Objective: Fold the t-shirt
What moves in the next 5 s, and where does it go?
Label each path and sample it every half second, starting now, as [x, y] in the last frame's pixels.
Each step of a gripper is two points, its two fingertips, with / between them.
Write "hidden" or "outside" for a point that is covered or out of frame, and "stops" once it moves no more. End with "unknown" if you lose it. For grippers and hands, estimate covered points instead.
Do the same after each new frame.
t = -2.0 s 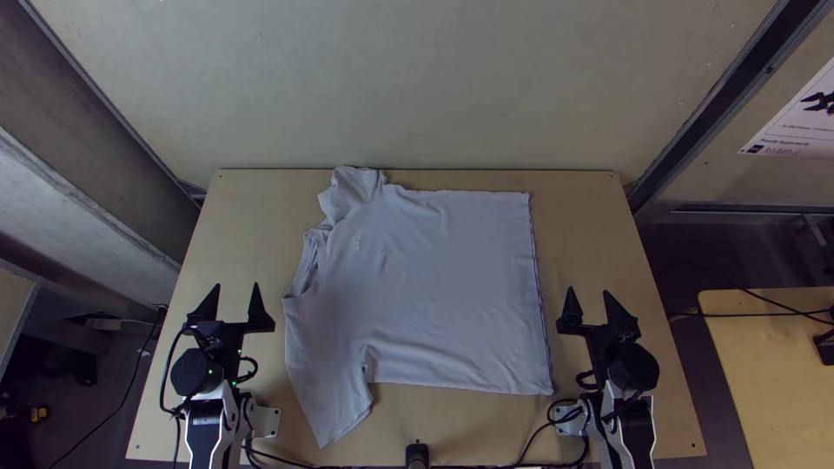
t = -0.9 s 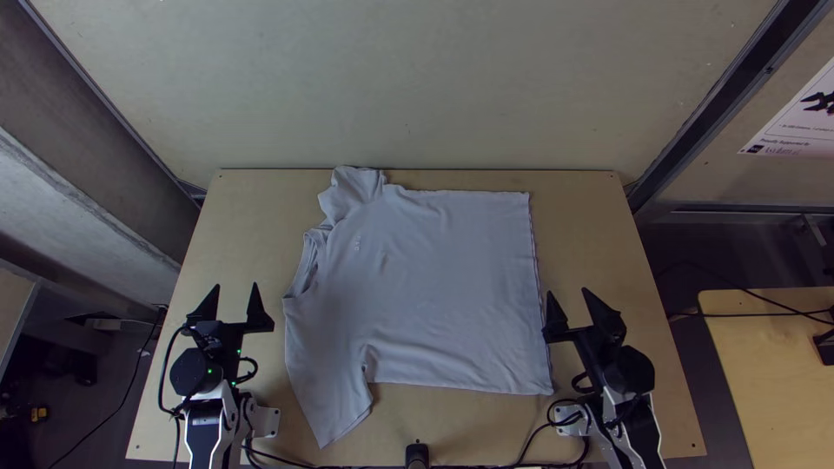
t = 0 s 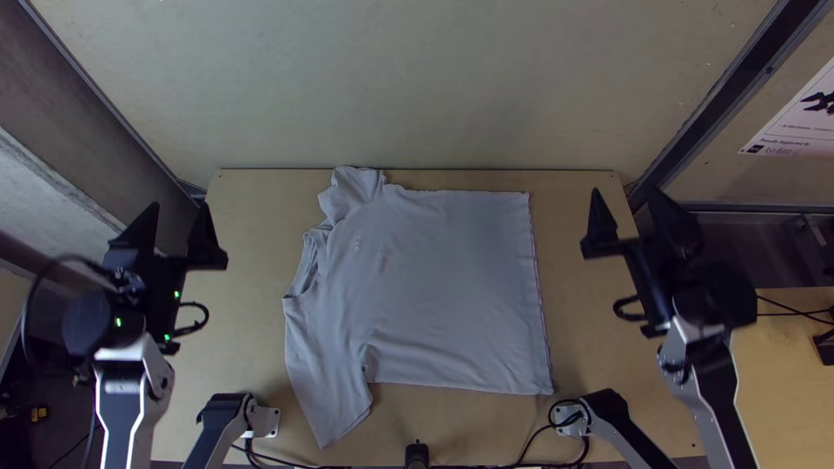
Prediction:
robot's left gripper: [166, 194]/[220, 195] [216, 160]/[262, 162] [264, 152]/[301, 151] [293, 162]/[326, 161] [305, 175]/[334, 172] [313, 182]/[340, 180] [324, 183]/[350, 182] [324, 184]/[351, 182] [317, 180]/[344, 177] stops
robot's right gripper: [588, 184]/[643, 177] [568, 124]/[619, 123] [551, 126]/[594, 129] [532, 138]/[570, 144] [527, 149]/[561, 157] [523, 157]/[555, 166] [518, 162]/[550, 170] [512, 173]/[543, 181] [505, 184]/[534, 192] [507, 191]/[535, 199] [507, 191]/[536, 198]

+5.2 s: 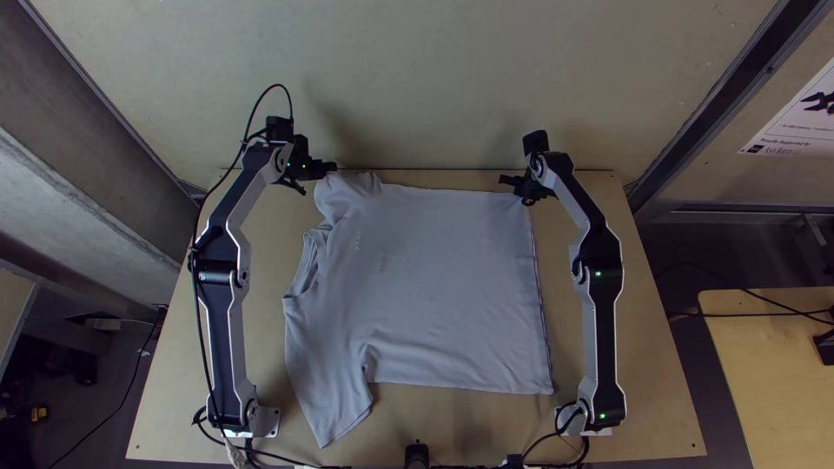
light grey t-shirt: [412, 293] [413, 286] [414, 275] [415, 274] [415, 278] [414, 284] [414, 292] stops
robot's left gripper: [308, 172]/[336, 170] [314, 163]/[314, 163] [313, 147]/[313, 147] [319, 153]/[319, 153] [319, 172]/[319, 172] [313, 189]/[313, 189] [306, 210]/[306, 210] [306, 236]/[306, 236] [299, 246]/[324, 248] [287, 247]/[318, 247] [272, 231]/[305, 233]
robot's right gripper: [510, 190]/[539, 198] [517, 182]/[547, 189] [518, 170]/[548, 176] [520, 161]/[552, 167] [523, 169]/[555, 174] [522, 187]/[555, 190] [525, 206]/[559, 209] [525, 232]/[558, 234] [524, 244]/[557, 246] [532, 235]/[565, 239] [548, 231]/[586, 236]

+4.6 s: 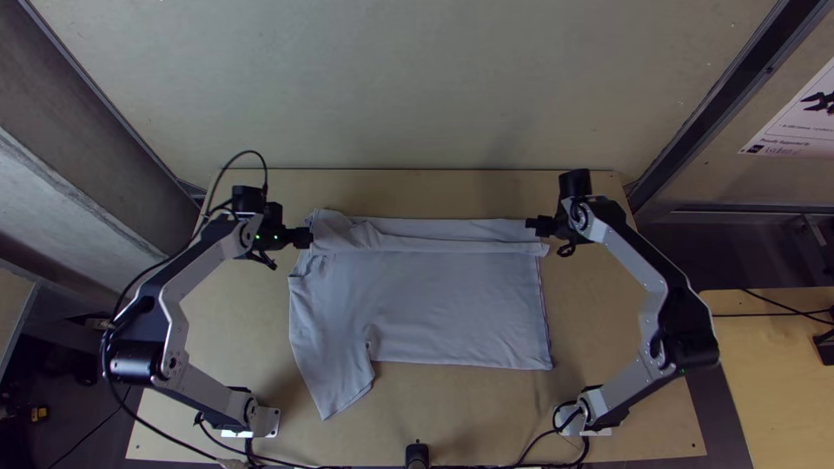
robot's left gripper: [283, 239]/[314, 239] [270, 238]/[304, 240] [264, 301]/[301, 307] [261, 361]/[299, 365] [269, 381]/[307, 381] [282, 382]/[320, 386] [287, 376]/[323, 382] [289, 371]/[325, 377] [289, 370]/[325, 375] [287, 355]/[323, 356] [272, 322]/[308, 321]
robot's right gripper: [535, 229]/[569, 233] [551, 234]/[591, 239] [560, 266]/[604, 274] [552, 301]/[591, 318] [536, 343]/[575, 353] [536, 360]/[575, 367] [531, 357]/[570, 365] [530, 362]/[569, 368] [523, 363]/[560, 370] [524, 348]/[560, 352] [536, 336]/[573, 341]

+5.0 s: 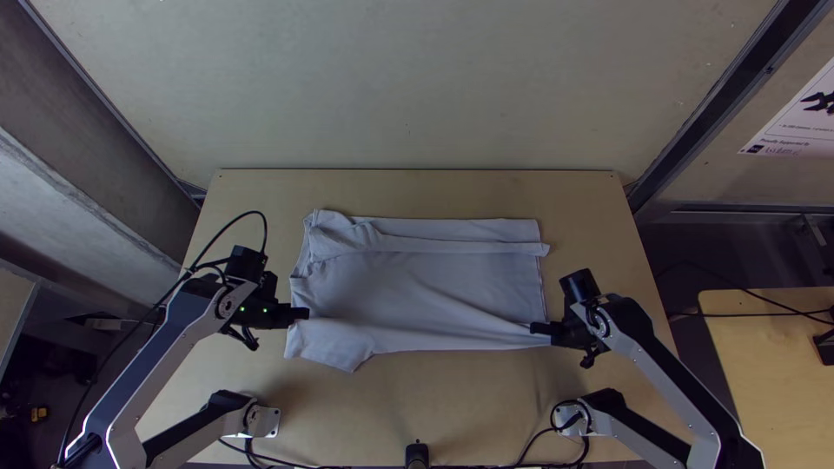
light grey t-shirt: [413, 285] [413, 268] [412, 258] [412, 255] [413, 251] stops
robot's left gripper: [272, 322]/[308, 321] [271, 288]/[302, 287] [284, 248]/[284, 248] [291, 233]/[291, 233] [299, 225]/[299, 225] [289, 225]/[320, 223] [286, 222]/[314, 214] [282, 247]/[303, 236] [287, 258]/[305, 250] [313, 252]/[330, 245] [342, 250]/[366, 248]
robot's right gripper: [536, 336]/[573, 341] [536, 310]/[573, 317] [527, 281]/[563, 288] [519, 253]/[553, 260] [518, 235]/[550, 242] [517, 233]/[549, 238] [533, 211]/[568, 216] [550, 201]/[590, 206] [553, 214]/[593, 218] [551, 224]/[590, 228] [552, 232]/[591, 236]

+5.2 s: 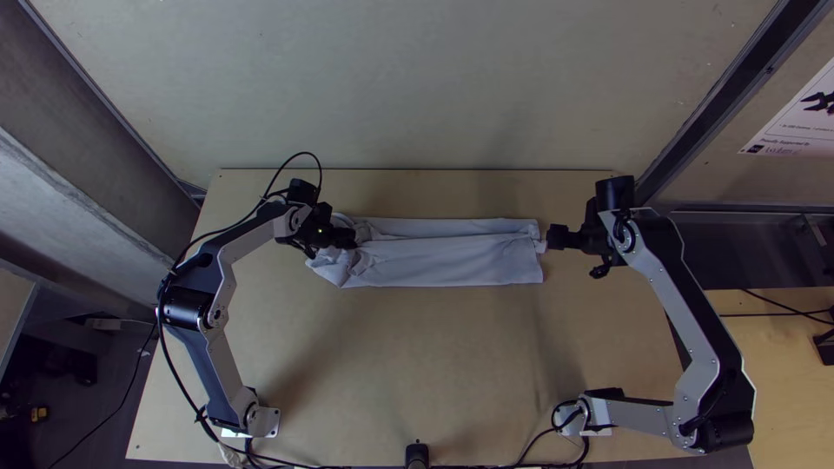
light grey t-shirt: [422, 251] [386, 252] [327, 251] [307, 249] [323, 248] [340, 250] [356, 250] stops
robot's left gripper: [338, 251]/[364, 248] [297, 254]/[326, 250] [214, 234]/[248, 235] [217, 216]/[253, 231] [257, 203]/[291, 224] [311, 215]/[340, 237] [360, 226]/[392, 239] [409, 229]/[442, 225] [379, 212]/[413, 212] [271, 162]/[312, 165] [167, 176]/[220, 177]
robot's right gripper: [551, 238]/[590, 242] [550, 234]/[588, 238] [553, 233]/[591, 238] [556, 237]/[594, 244] [568, 241]/[606, 249] [571, 245]/[609, 254] [568, 258]/[605, 267] [558, 265]/[596, 272] [564, 241]/[603, 248] [598, 158]/[648, 161] [641, 133]/[706, 131]

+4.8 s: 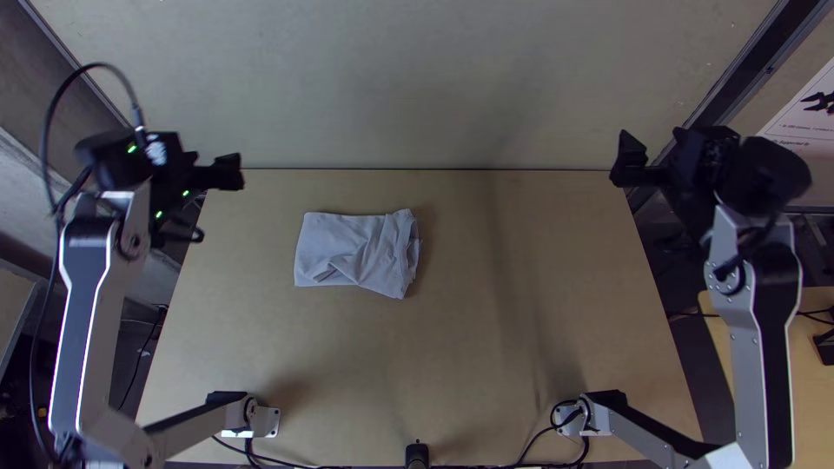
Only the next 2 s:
robot's left gripper: [193, 151]/[243, 154] [158, 209]/[214, 209] [170, 260]/[225, 260] [200, 269]/[247, 270] [217, 285]/[260, 285]
robot's right gripper: [618, 127]/[676, 125] [650, 179]/[715, 178] [639, 239]/[704, 238] [577, 272]/[625, 269] [559, 286]/[602, 280]

